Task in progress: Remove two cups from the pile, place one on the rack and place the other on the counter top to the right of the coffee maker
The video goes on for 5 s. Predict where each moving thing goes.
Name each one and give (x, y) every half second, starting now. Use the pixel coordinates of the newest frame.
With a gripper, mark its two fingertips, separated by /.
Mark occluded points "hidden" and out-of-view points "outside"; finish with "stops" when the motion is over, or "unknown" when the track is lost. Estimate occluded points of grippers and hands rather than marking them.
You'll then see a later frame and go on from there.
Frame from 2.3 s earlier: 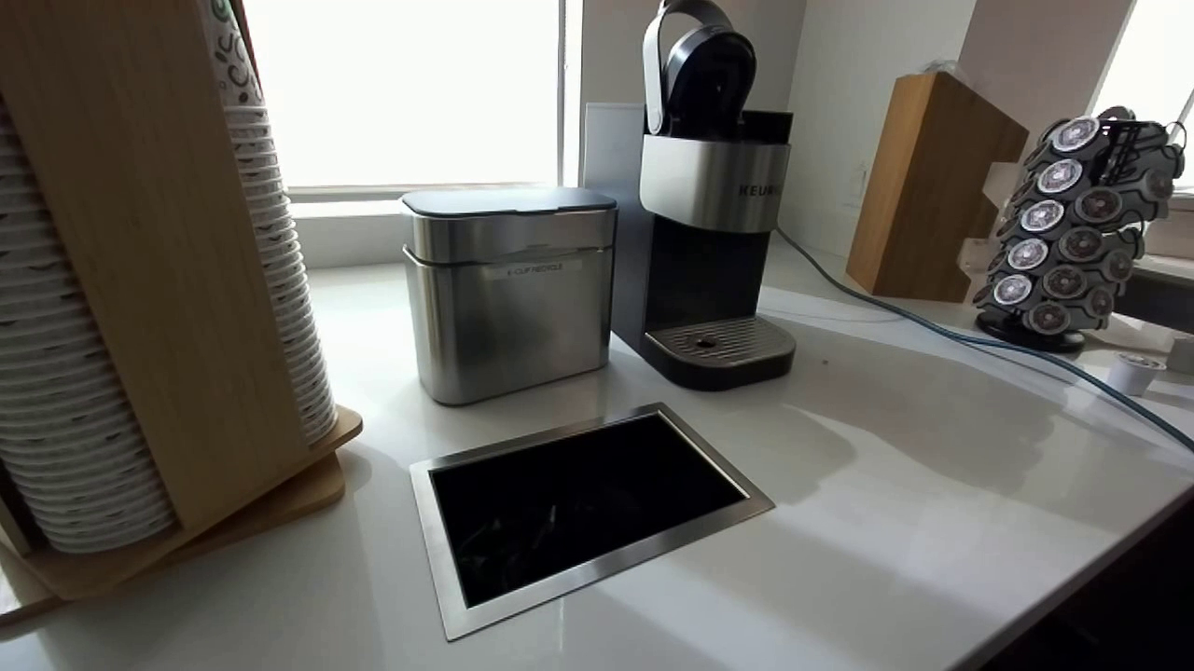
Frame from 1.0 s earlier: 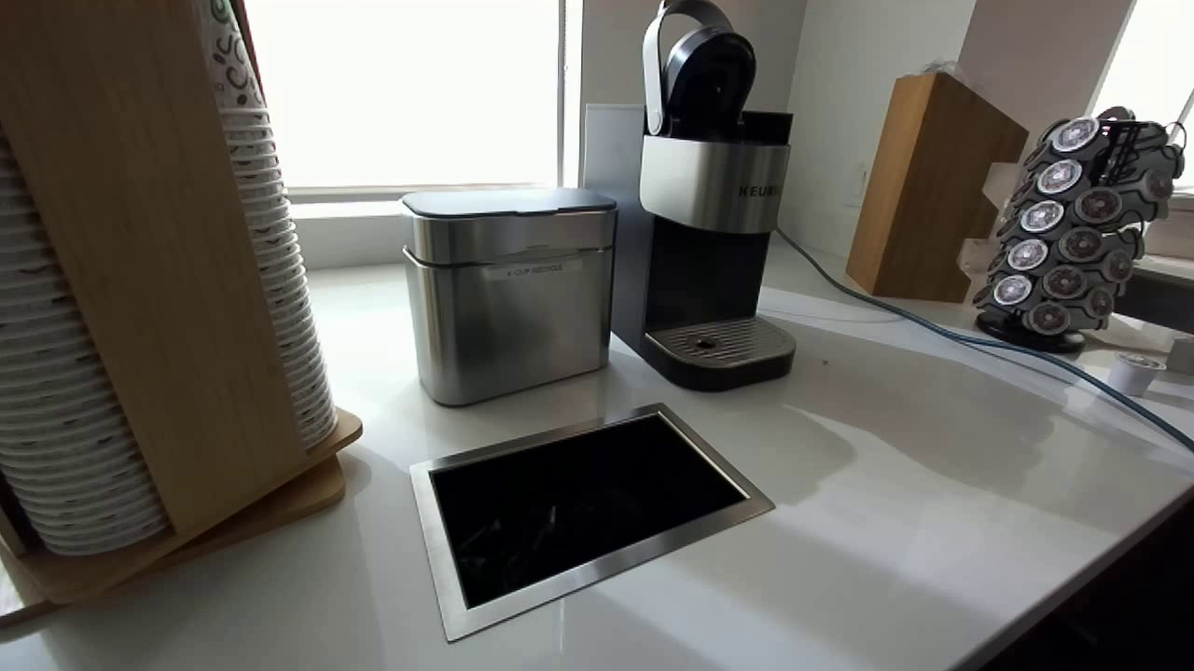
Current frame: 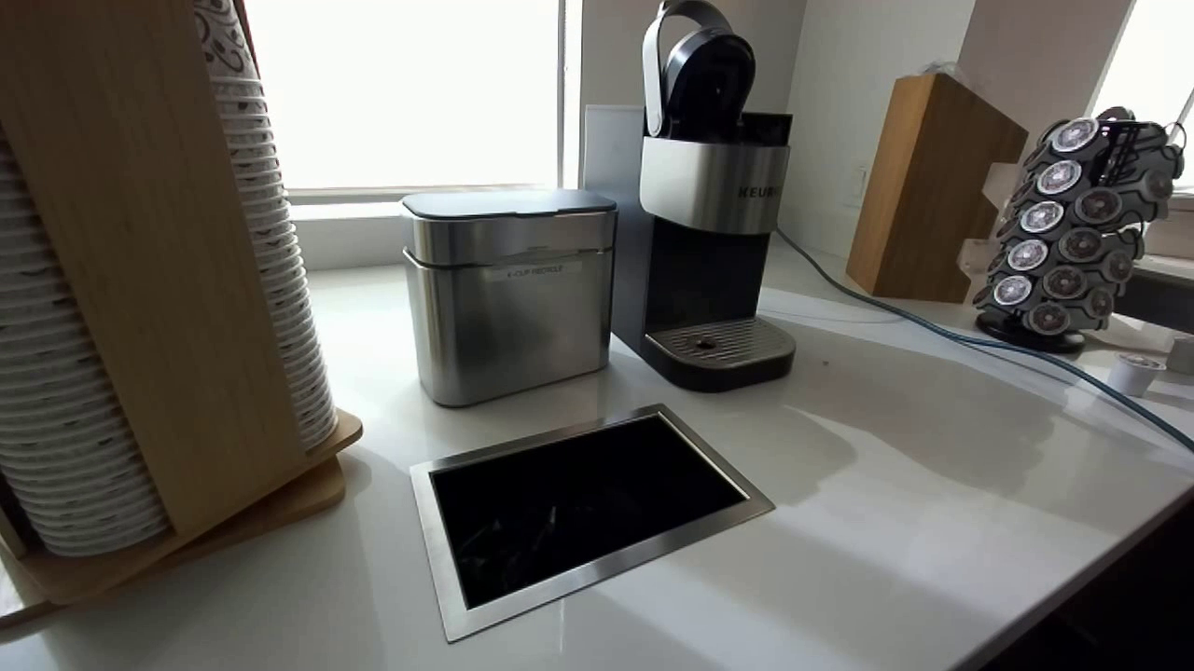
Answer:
patterned paper cup: (196, 22) (196, 22) (196, 22) (196, 24) (191, 24) (187, 17) (185, 6) (187, 0) hidden hidden hidden

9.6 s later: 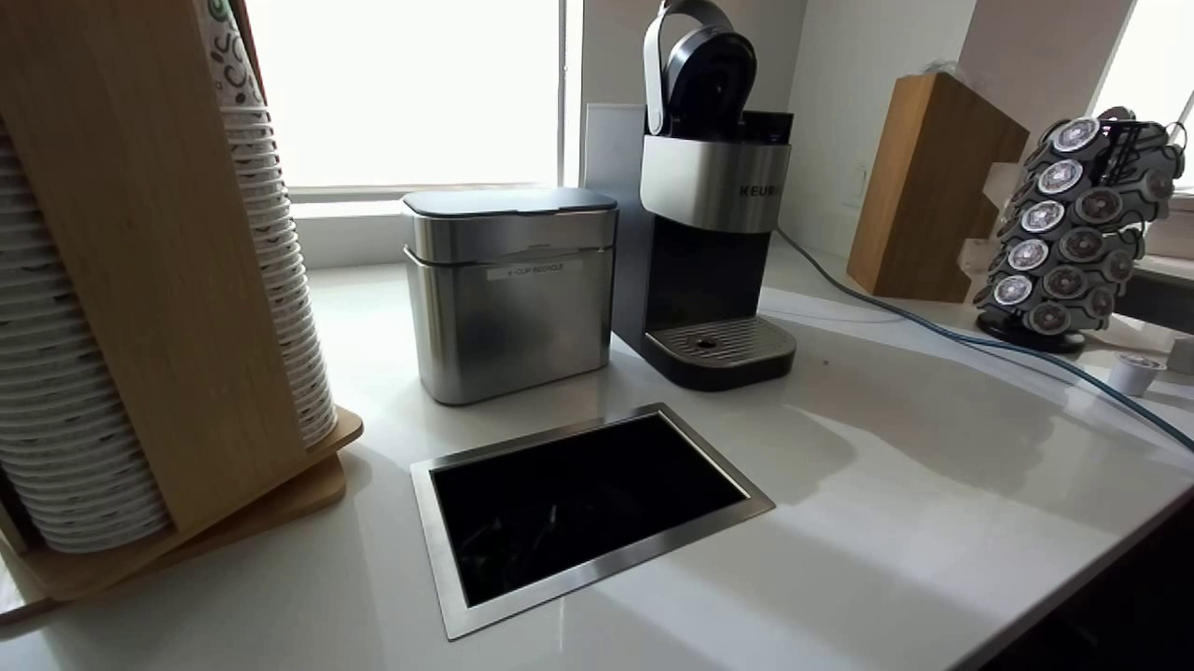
patterned paper cup: hidden hidden hidden hidden hidden (1102, 199) (1149, 247) (1134, 258) (1120, 287) (1085, 313) (1080, 334)
gripper: outside outside outside outside outside outside outside outside outside (1117, 256)/(1114, 256) (1047, 289)/(1044, 288)

